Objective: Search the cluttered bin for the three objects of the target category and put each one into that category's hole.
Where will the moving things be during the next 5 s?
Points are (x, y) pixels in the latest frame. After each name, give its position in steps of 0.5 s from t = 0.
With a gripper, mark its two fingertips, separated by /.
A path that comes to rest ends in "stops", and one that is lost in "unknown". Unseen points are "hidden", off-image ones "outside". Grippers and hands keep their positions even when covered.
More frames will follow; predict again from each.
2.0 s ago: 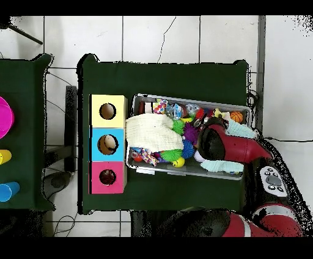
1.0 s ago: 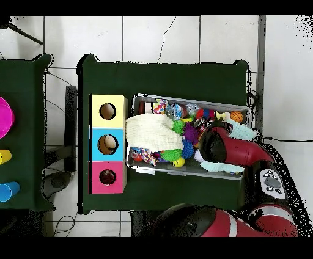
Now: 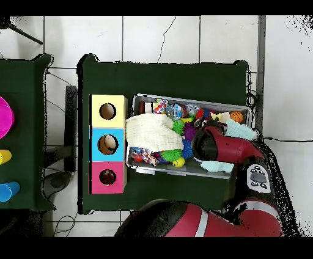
small pale yellow toy animal: (216, 118) (214, 126) (208, 129) (176, 145) (154, 149) (151, 150) (136, 161) (124, 174) (127, 181) (127, 184) (120, 190)
gripper: (217, 118)/(217, 118) (215, 128)/(215, 128) (204, 137)/(204, 137) (181, 146)/(181, 146) (156, 151)/(156, 151) (152, 153)/(152, 153) (144, 161)/(144, 161) (123, 174)/(123, 174) (126, 183)/(126, 183) (129, 182)/(129, 182) (118, 191)/(118, 191)

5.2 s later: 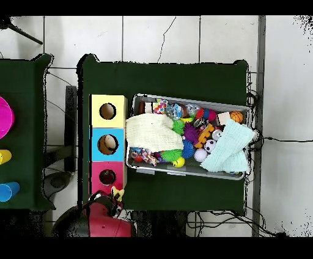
small pale yellow toy animal: (117, 193) (118, 190) (115, 186) (112, 182) (112, 180) (111, 180) (108, 180) hidden hidden hidden hidden
gripper: (117, 193)/(117, 193) (118, 191)/(118, 191) (114, 186)/(114, 186) (111, 180)/(111, 180) (111, 178)/(111, 178) (104, 172)/(111, 176) (98, 169)/(106, 175) (91, 171)/(100, 178) (92, 168)/(101, 175) (105, 163)/(113, 170) (129, 153)/(137, 160)

